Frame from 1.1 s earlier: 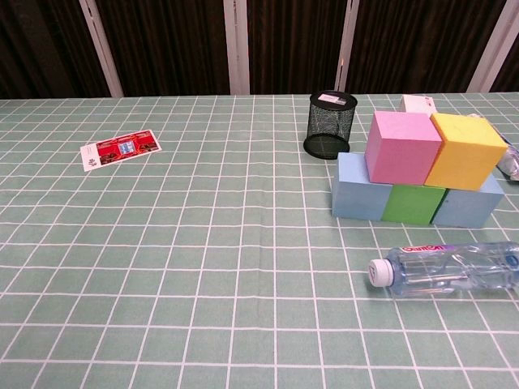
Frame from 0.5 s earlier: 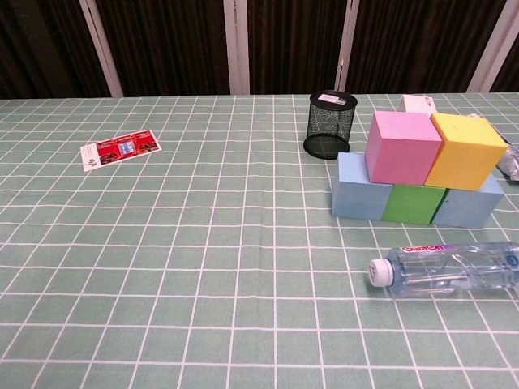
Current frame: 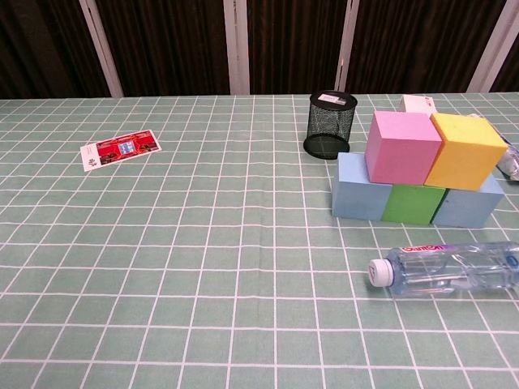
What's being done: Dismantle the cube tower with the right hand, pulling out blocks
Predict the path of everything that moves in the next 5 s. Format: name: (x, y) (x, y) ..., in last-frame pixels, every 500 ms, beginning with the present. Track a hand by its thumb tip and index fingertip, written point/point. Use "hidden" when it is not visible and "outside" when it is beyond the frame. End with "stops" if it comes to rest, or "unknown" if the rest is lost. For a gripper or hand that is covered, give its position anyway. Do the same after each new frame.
yellow cube: (462, 152) (462, 152) (462, 152) (462, 152) (460, 148) (458, 127) hidden hidden hidden hidden hidden
blue cube: (464, 194) (464, 194) (464, 194) (464, 194) (465, 186) (503, 138) hidden hidden (517, 198) stops
robot hand: outside outside outside (465, 203)/(483, 128) (449, 191)/(470, 130) (494, 147)/(511, 105) outside outside outside outside (450, 200)/(451, 115)

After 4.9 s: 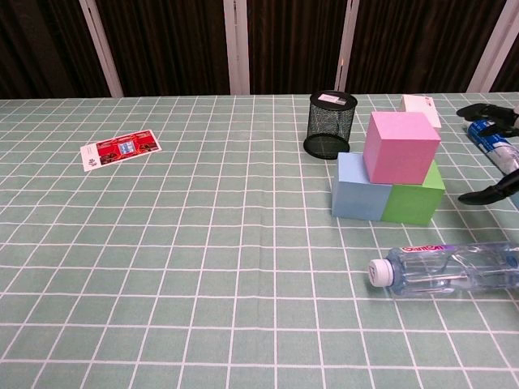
pink cube: (400, 148) (400, 148) (401, 148) (401, 145) (404, 148) (402, 149) (357, 141) (319, 169) (303, 216) stops
yellow cube: hidden hidden hidden hidden hidden (392, 147) (406, 137) (428, 152) stops
green cube: (410, 190) (410, 190) (410, 190) (413, 186) (414, 186) (411, 188) (429, 159) (497, 130) (512, 143) (495, 159) (474, 174)
robot hand: (459, 199)/(457, 113) (413, 207)/(430, 122) (410, 206)/(431, 123) (421, 194)/(433, 117) (423, 196)/(431, 117) (409, 202)/(426, 123) (421, 170)/(433, 118) (475, 135)/(491, 92) outside (489, 178)/(495, 130) (489, 176)/(500, 123)

